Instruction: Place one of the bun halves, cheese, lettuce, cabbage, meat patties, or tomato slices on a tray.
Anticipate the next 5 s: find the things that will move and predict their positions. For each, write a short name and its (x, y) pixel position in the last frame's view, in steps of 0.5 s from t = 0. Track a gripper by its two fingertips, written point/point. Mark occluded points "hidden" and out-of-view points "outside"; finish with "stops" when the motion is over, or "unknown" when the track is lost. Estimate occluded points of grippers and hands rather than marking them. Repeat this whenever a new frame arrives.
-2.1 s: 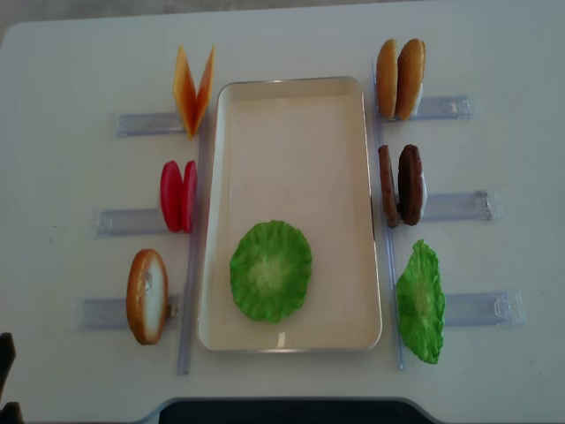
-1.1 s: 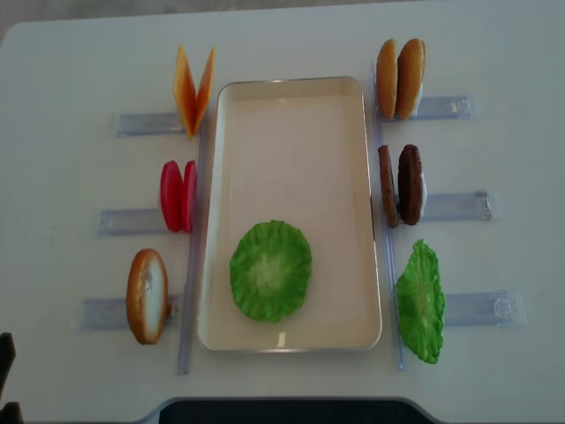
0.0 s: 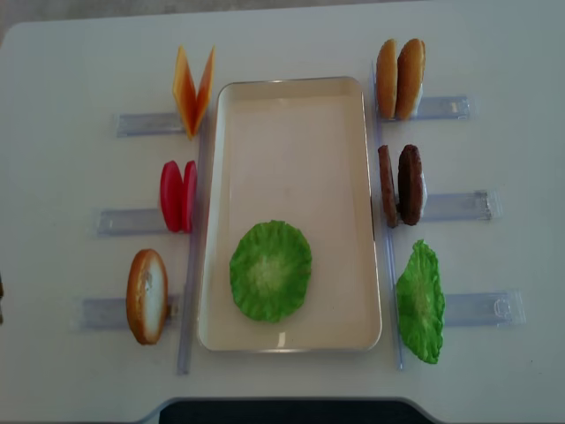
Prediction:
robot's left gripper: outside outside/(11, 187) (7, 159)/(40, 151) (15, 151)/(46, 142) (35, 147)/(65, 136) (120, 151)/(150, 144) (167, 173)/(197, 167) (163, 186)/(193, 182) (164, 199)/(194, 196) (166, 203)/(195, 200) (168, 202)/(190, 199)

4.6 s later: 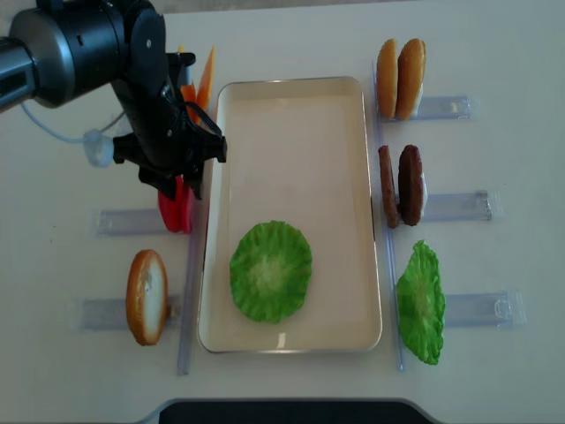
red tomato slice: (189, 196) (186, 197) (185, 200) (174, 158) (162, 155) (150, 183) (139, 211) (172, 217) (252, 195) (268, 208) (284, 228)
robot's left gripper: (166, 202)/(195, 199) (172, 201)/(184, 200) (172, 202)/(177, 202) (159, 163)/(165, 162) (146, 160)/(151, 159) (117, 168)/(123, 168) (80, 241)/(86, 239) (203, 207)/(207, 206) (256, 190)/(259, 187) (273, 204)/(276, 201) (290, 223)/(293, 221)

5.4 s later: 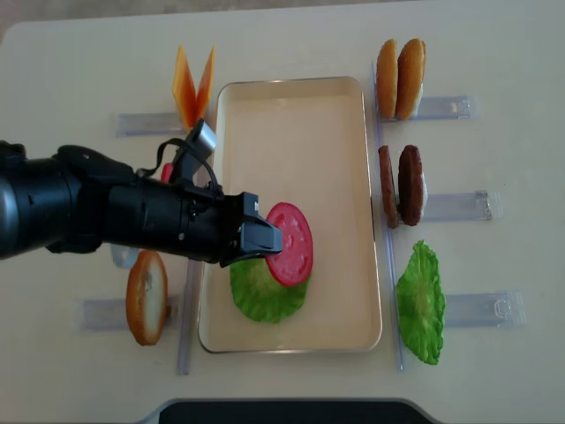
red tomato slice: (288, 245) (287, 249) (281, 269) (279, 270) (278, 265) (275, 266) (272, 269) stops
robot's left gripper: (294, 240)/(297, 238) (293, 244)/(296, 242) (288, 257)/(291, 255) (282, 264)/(286, 262) (282, 262)/(285, 260) (270, 268)/(296, 254) (254, 265)/(287, 249) (250, 207)/(287, 194) (136, 167)/(181, 167) (37, 160)/(81, 152) outside/(40, 146)

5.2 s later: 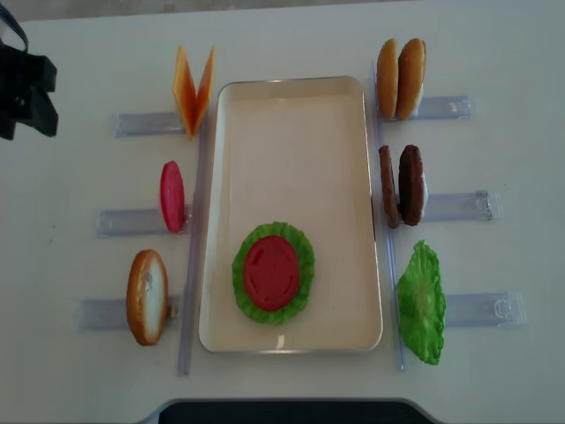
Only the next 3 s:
robot's left gripper: outside/(31, 141) outside/(22, 221) outside/(26, 291) outside/(25, 319) outside/(11, 316) outside outside

